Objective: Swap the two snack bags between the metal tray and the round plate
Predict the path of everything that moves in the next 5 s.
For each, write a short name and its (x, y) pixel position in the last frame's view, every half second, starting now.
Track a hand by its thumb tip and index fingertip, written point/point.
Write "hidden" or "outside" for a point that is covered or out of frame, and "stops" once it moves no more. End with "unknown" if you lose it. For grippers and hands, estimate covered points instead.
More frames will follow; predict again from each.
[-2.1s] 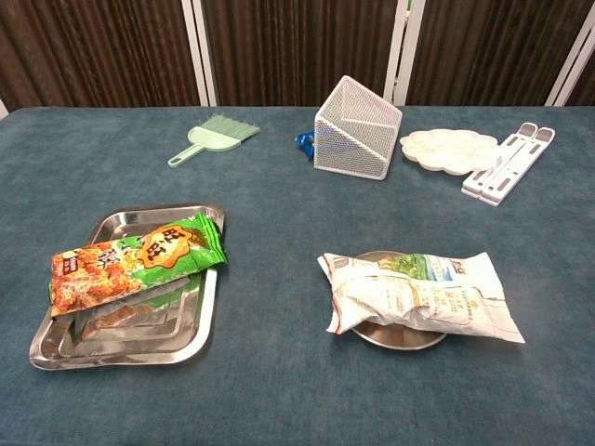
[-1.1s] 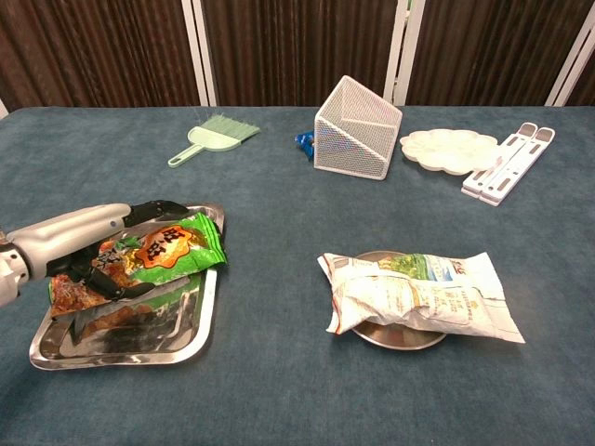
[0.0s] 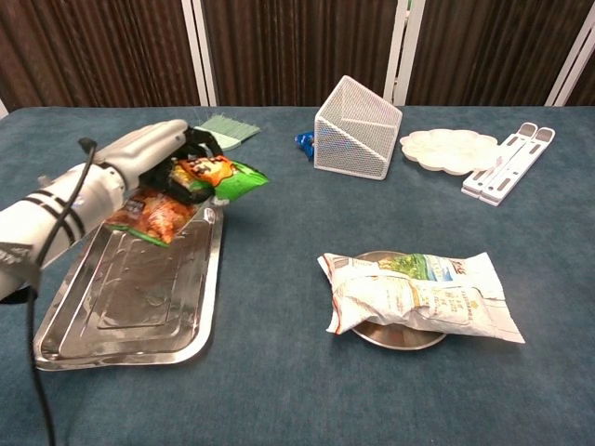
green and orange snack bag: (184, 194) (299, 164) (328, 191) (334, 196) stops
white snack bag: (417, 294) (417, 294) (417, 294) (417, 294) (417, 293) (416, 292) (415, 290) (378, 278) (292, 343) (300, 350) (301, 351)
left robot hand: (213, 190)/(221, 156) (324, 163)/(332, 129) (347, 172)/(367, 112) (249, 186)/(277, 111) (38, 228)/(71, 133) outside outside outside outside outside outside
right robot hand: outside (593, 330)/(570, 223) (593, 326)/(568, 217) (571, 338)/(504, 224) (459, 331)/(410, 221) (400, 314)/(378, 258) (391, 295)/(386, 259) (348, 280)/(339, 232) (277, 320)/(240, 237) (336, 232)/(303, 133) (323, 224)/(294, 144)

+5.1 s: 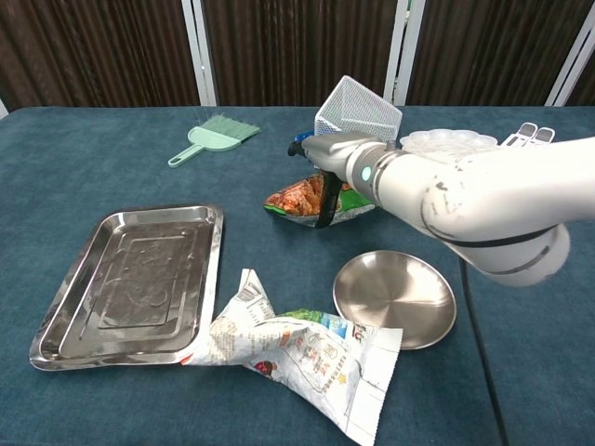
green and orange snack bag: (334, 196) (353, 189) (388, 203) (416, 250) (409, 279) (406, 281) stops
white snack bag: (301, 351) (301, 351) (301, 351) (301, 351) (301, 351) (301, 351) (301, 351) (301, 351) (301, 351) (278, 356) (197, 274)
left robot hand: outside outside outside outside outside outside (58, 329)/(104, 220) (185, 365)/(251, 257) (270, 383)/(336, 290) (281, 363)/(305, 313) (209, 275)/(221, 239)
right robot hand: (317, 227)/(288, 152) (322, 209)/(305, 151) (349, 212)/(337, 160) (374, 268)/(346, 198) (377, 284)/(334, 194) (471, 246)/(443, 154) (593, 228)/(590, 136) outside outside outside outside

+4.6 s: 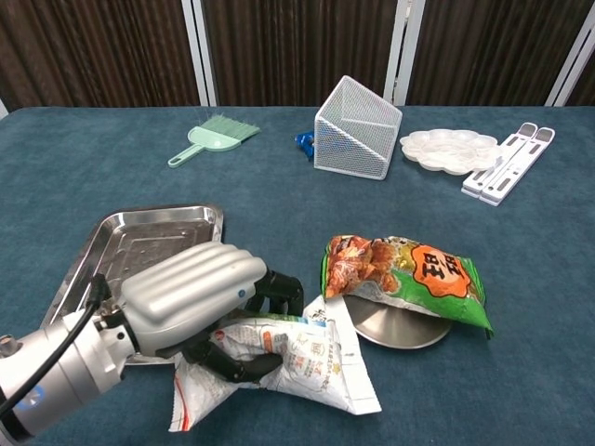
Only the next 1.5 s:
white snack bag: (272, 358) (178, 253) (109, 255) (108, 256)
left robot hand: (282, 359)/(297, 319) (191, 254)/(202, 219) (113, 249)/(152, 178) (20, 260)/(69, 166)

